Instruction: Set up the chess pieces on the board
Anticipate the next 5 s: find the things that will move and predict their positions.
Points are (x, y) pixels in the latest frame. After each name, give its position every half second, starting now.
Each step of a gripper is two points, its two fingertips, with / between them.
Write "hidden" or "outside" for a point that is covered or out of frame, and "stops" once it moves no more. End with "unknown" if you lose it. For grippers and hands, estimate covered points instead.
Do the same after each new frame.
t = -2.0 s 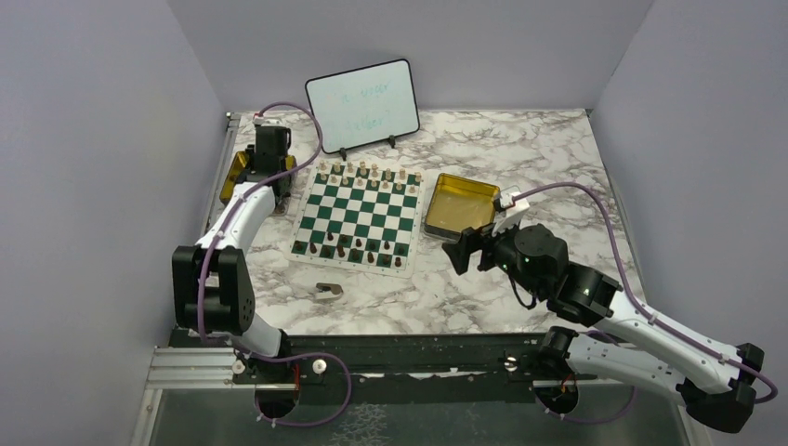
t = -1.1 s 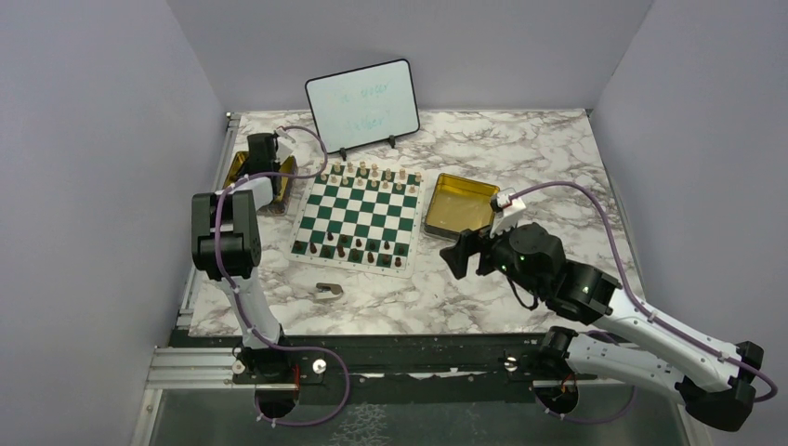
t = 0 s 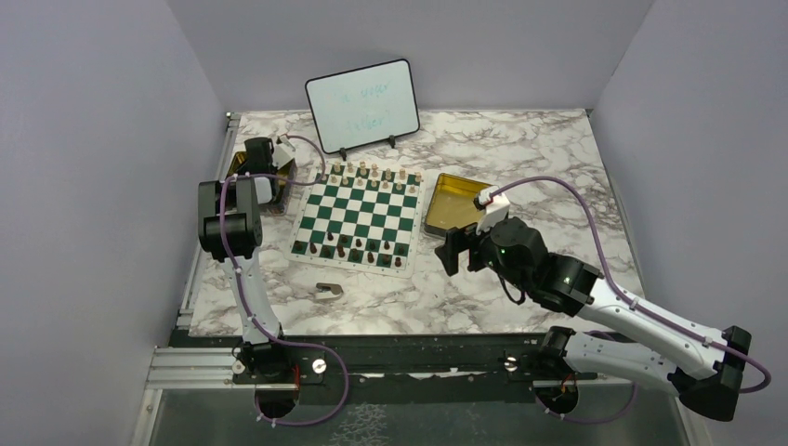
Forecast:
robot's left gripper: (237, 170)/(244, 176) (240, 174)/(243, 176) (235, 174)/(243, 181) (231, 175)/(239, 182) (234, 178)/(237, 180) (243, 177)/(244, 178) (238, 170)/(246, 175) (230, 169)/(239, 176) (234, 174)/(237, 177) (239, 175)/(240, 176) (240, 155)/(244, 156)
robot's right gripper: (437, 248)/(471, 233) (440, 245)/(475, 230) (441, 243)/(476, 228) (444, 242)/(479, 227) (443, 242)/(478, 226) (442, 240)/(478, 225) (444, 239)/(479, 223) (441, 240)/(477, 224) (442, 240)/(477, 223) (444, 238)/(480, 222) (447, 235)/(483, 219)

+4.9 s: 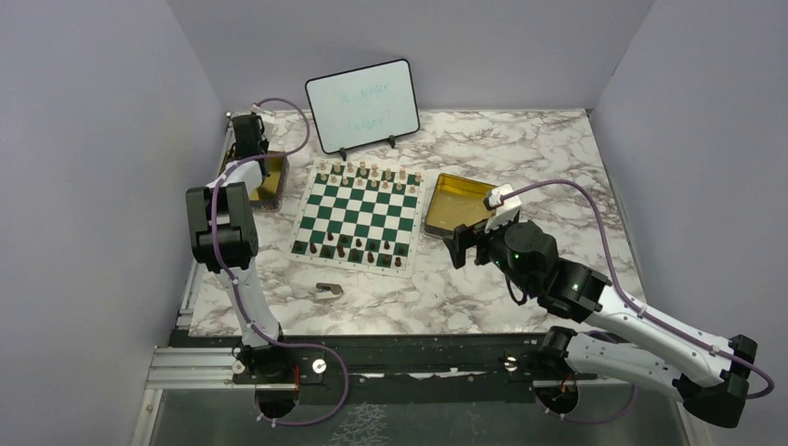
gold square tin: (252, 179) (252, 179) (252, 179) (259, 179) (264, 179) (269, 179) (269, 173) (265, 170) (265, 179) stops
dark chess pawn: hidden hidden hidden hidden hidden (267, 161) (269, 155) (270, 151) (279, 161) (284, 163) (284, 164)
robot's left gripper: (243, 159)/(245, 159) (229, 168)/(239, 162) (244, 208)/(254, 193) (250, 209)/(253, 204) (237, 202)/(237, 202) (236, 191)/(236, 191) (232, 175)/(232, 175) (229, 168)/(229, 168) (234, 177)/(234, 177) (234, 179)/(240, 181) (233, 158)/(244, 158)

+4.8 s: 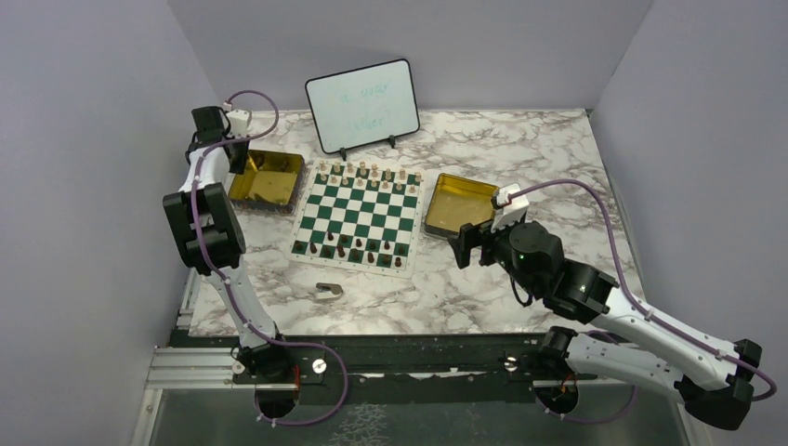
robot's left gripper: (230, 166)/(241, 168) (256, 160)/(265, 160) (278, 163)/(286, 162) (279, 165)/(287, 165) (280, 162)/(285, 162) (281, 165)/(283, 165) (276, 146)/(276, 146) (348, 180)/(348, 180) (387, 223)/(387, 223) (395, 237)/(395, 237) (396, 240)/(396, 240)
robot's right gripper: (450, 236)/(487, 222) (454, 231)/(491, 217) (454, 229)/(492, 215) (452, 229)/(490, 215) (452, 228)/(489, 214) (453, 225)/(491, 212) (449, 228)/(485, 215) (431, 244)/(455, 217) (408, 263)/(413, 233) (396, 242)/(397, 220) (395, 243)/(394, 228)

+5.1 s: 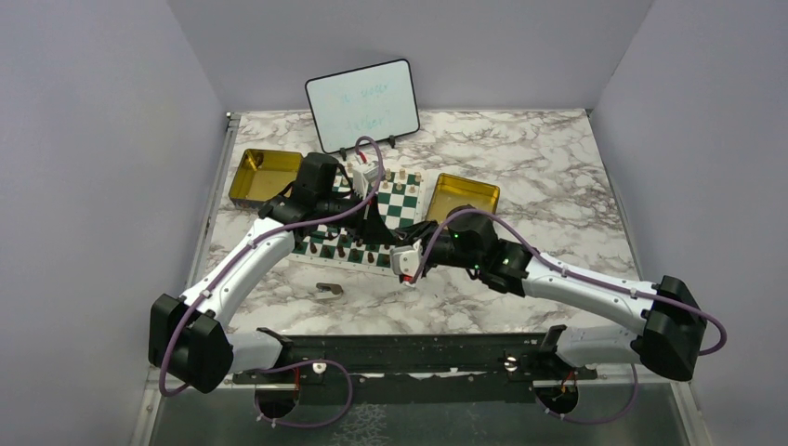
robot's left gripper: (396, 240)/(396, 240) (394, 237)/(396, 239) (388, 226)/(395, 231) (388, 214)/(397, 219) (391, 209)/(399, 214) (394, 212)/(397, 214) (397, 214)/(397, 214) (380, 210)/(381, 210) (326, 216)/(326, 216) (316, 231)/(316, 231) (317, 235)/(317, 236)
robot's right gripper: (395, 242)/(394, 231) (393, 239)/(393, 233) (395, 229)/(397, 223) (395, 224)/(398, 218) (396, 220)/(399, 214) (395, 220)/(398, 214) (395, 221)/(398, 214) (404, 242)/(428, 204) (427, 250)/(453, 217) stops

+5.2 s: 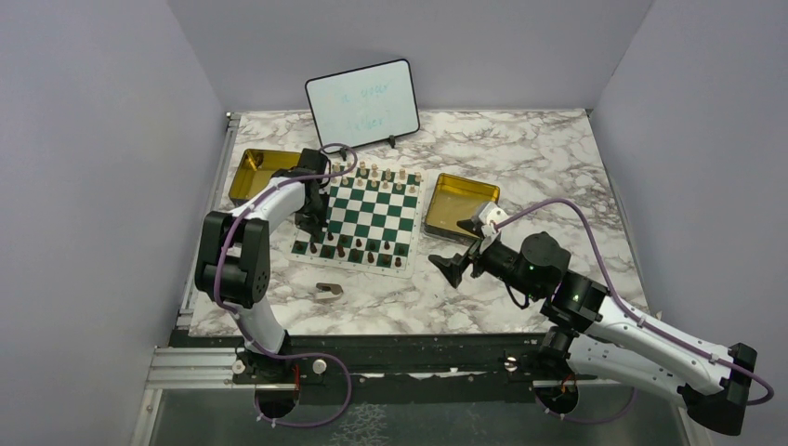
robot's left gripper: (317, 233)/(317, 233) (318, 231)/(319, 231) (315, 231)/(323, 232) (302, 200)/(316, 201) (257, 158)/(268, 157) (249, 160)/(258, 159) (252, 165)/(260, 164) stops
robot's right gripper: (429, 255)/(455, 223) (430, 256)/(456, 223) (431, 255)/(457, 223) (435, 254)/(462, 222) (451, 258)/(479, 227) (454, 257)/(482, 227) (448, 256)/(477, 226) stops

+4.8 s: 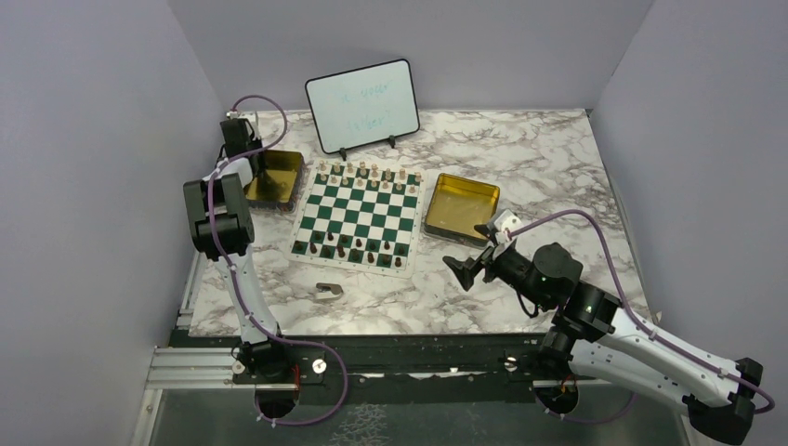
robot's left gripper: (256, 163)/(258, 162) (258, 164)/(259, 163) (274, 164)/(276, 163) (336, 174)/(337, 174) (390, 213)/(391, 213) (406, 244)/(407, 244) (407, 253)/(407, 253) (407, 254)/(408, 255) (408, 254)/(409, 255) (412, 243)/(413, 243) (412, 236)/(412, 237)
robot's right gripper: (445, 255)/(474, 226) (447, 251)/(477, 224) (452, 250)/(481, 225) (448, 250)/(476, 223) (439, 256)/(456, 224) (422, 269)/(425, 239) (414, 261)/(415, 241) (406, 262)/(406, 243) (405, 258)/(405, 251) (411, 247)/(413, 240) (411, 245)/(415, 235)

